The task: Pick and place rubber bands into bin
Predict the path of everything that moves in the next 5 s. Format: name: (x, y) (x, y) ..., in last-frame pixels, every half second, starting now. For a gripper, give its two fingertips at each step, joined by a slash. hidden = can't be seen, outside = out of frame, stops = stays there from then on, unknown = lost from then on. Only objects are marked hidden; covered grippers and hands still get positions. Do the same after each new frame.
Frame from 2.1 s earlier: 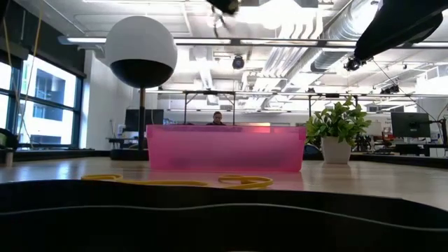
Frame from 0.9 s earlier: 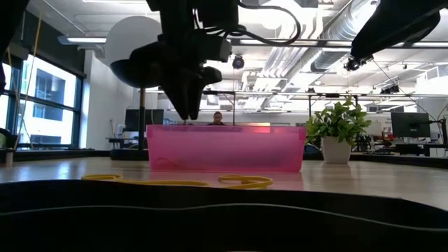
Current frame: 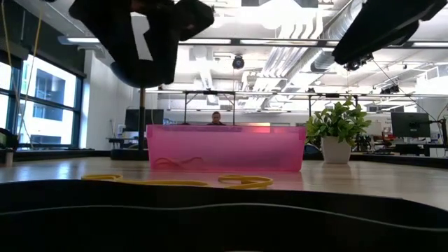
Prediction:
yellow rubber band: (143, 181) (143, 181) (143, 181) (156, 172) (177, 158) (197, 143) (217, 91) (220, 84) (203, 108) (204, 125) hidden
robot's left gripper: (168, 69)/(139, 65) (126, 137)/(92, 137) (129, 156)/(96, 160) (102, 178)/(93, 179) (122, 158)/(122, 158) (178, 80)/(178, 80) (215, 30)/(215, 30) (216, 41)/(216, 41) (207, 61)/(207, 61) (204, 85)/(204, 85) (198, 69)/(189, 66)
robot's right gripper: (337, 55)/(336, 61) (331, 56)/(330, 62) (325, 58)/(326, 64) (319, 59)/(320, 65) (319, 59)/(320, 65) (319, 59)/(320, 65) (320, 59)/(320, 65) (320, 59)/(321, 65) (322, 57)/(323, 63) (321, 54)/(322, 61) (327, 53)/(326, 61)

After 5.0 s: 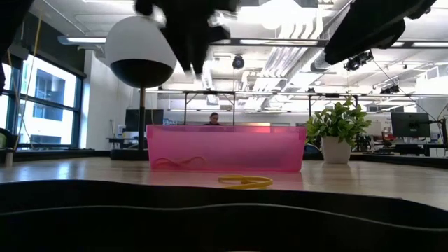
yellow rubber band: (246, 183) (246, 183) (246, 183) (246, 183) (246, 183) (246, 183) (246, 183) (249, 183) (253, 170) (245, 140) (214, 115)
robot's left gripper: (198, 69)/(189, 66) outside outside outside outside outside outside outside outside outside outside
robot's right gripper: (327, 53)/(326, 61) (302, 64)/(297, 80) (262, 148)/(262, 155) (254, 154)/(262, 159) (248, 172)/(255, 176) (258, 192)/(266, 191) (271, 211)/(274, 208) (272, 206)/(272, 206) (261, 154)/(261, 154) (236, 84)/(236, 84) (211, 65)/(211, 65)

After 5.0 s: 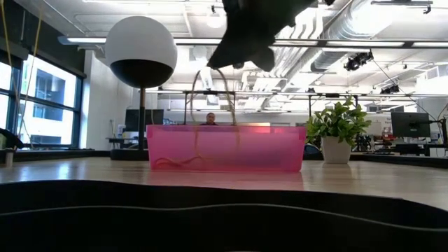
yellow rubber band: (214, 115) (209, 102) (198, 119) (188, 135) (176, 150) (175, 158) stops
wide black rubber band: (218, 218) (218, 218) (218, 218) (218, 218) (218, 218) (218, 218) (218, 218) (218, 218) (218, 218) (220, 194) (224, 132)
robot's right gripper: (211, 65)/(211, 65) (200, 61)/(200, 61) (198, 79)/(198, 79) (193, 115)/(194, 115) (192, 114)/(200, 121) (190, 61)/(191, 77) outside/(296, 38) (260, 79)/(241, 102) (245, 196)/(232, 195) (279, 246)/(270, 237) (278, 169)/(278, 169)

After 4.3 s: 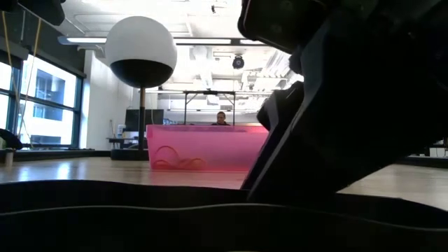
wide black rubber band: (218, 218) (222, 156) (226, 94) (230, 32) (249, 89) (260, 124) (265, 145) (267, 153) stops
robot's left gripper: outside outside outside outside outside outside outside outside outside (46, 141)/(24, 144) (44, 154)/(21, 157)
robot's right gripper: (264, 239)/(252, 228) (282, 233)/(281, 232) (250, 37)/(250, 37) (243, 12)/(243, 12) (247, 72)/(247, 72) (260, 105)/(260, 105) (255, 107)/(258, 109) (250, 85)/(254, 97) (323, 26)/(308, 53) outside/(372, 33) (386, 0)/(364, 35)

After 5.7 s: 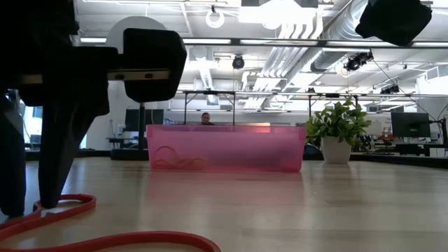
red rubber band: (94, 227) (94, 227) (97, 225) (188, 148) (261, 89) (258, 96) (259, 111) hidden hidden hidden hidden
robot's left gripper: (37, 181)/(13, 186) (36, 206)/(31, 207) (83, 183)/(82, 183) (213, 65)/(213, 65) (255, 11)/(255, 11) (254, 42)/(254, 42) (260, 57)/(260, 57) (263, 75)/(259, 76) (229, 36)/(216, 31) outside outside
robot's right gripper: outside/(360, 35) outside/(359, 33) outside/(358, 32) outside/(358, 31) outside/(358, 31) outside/(354, 31) outside/(346, 31) outside/(345, 32) (359, 9)/(348, 38) (364, 33)/(351, 52) (374, 43)/(358, 59)

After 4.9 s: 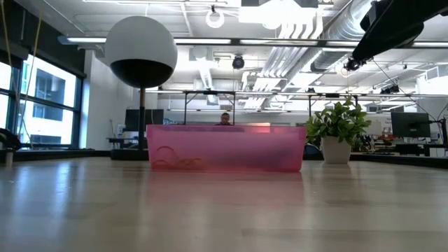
blue rubber band: hidden hidden hidden hidden hidden hidden hidden (167, 110) (202, 109) (238, 107) (229, 123)
robot's left gripper: outside outside outside outside outside outside outside (166, 78)/(166, 78) (228, 53)/(228, 53) (241, 80)/(241, 80) (229, 93)/(228, 94)
robot's right gripper: (370, 42)/(355, 58) (389, 43)/(369, 60) (398, 40)/(376, 59) (393, 38)/(375, 57) (388, 35)/(371, 54) (393, 35)/(374, 55) (394, 38)/(375, 57) (404, 38)/(382, 58) (416, 38)/(391, 60) (434, 23)/(406, 51) (447, 5)/(413, 39)

